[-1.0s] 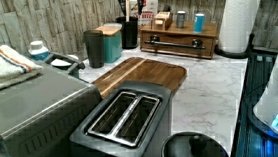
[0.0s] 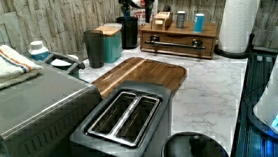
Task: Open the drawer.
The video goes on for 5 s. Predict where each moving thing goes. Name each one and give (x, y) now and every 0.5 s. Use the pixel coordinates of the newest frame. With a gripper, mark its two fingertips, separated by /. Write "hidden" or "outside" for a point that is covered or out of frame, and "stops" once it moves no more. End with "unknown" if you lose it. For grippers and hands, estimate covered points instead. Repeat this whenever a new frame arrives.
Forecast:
black robot gripper: (127, 20)/(147, 22) (140, 24)/(155, 24) (153, 28)/(162, 25) (164, 33)/(169, 29) (172, 41)/(175, 35) (173, 47)/(176, 40) (173, 49)/(175, 42) (172, 51)/(175, 43) (173, 49)/(175, 42) (172, 48)/(174, 42) (167, 45)/(169, 42)

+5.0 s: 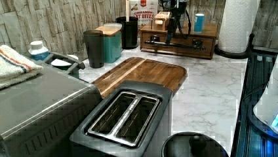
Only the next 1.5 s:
black robot gripper: (167, 45)/(169, 42) (166, 48)/(168, 46) (159, 59)/(160, 58) (156, 68)/(159, 66)

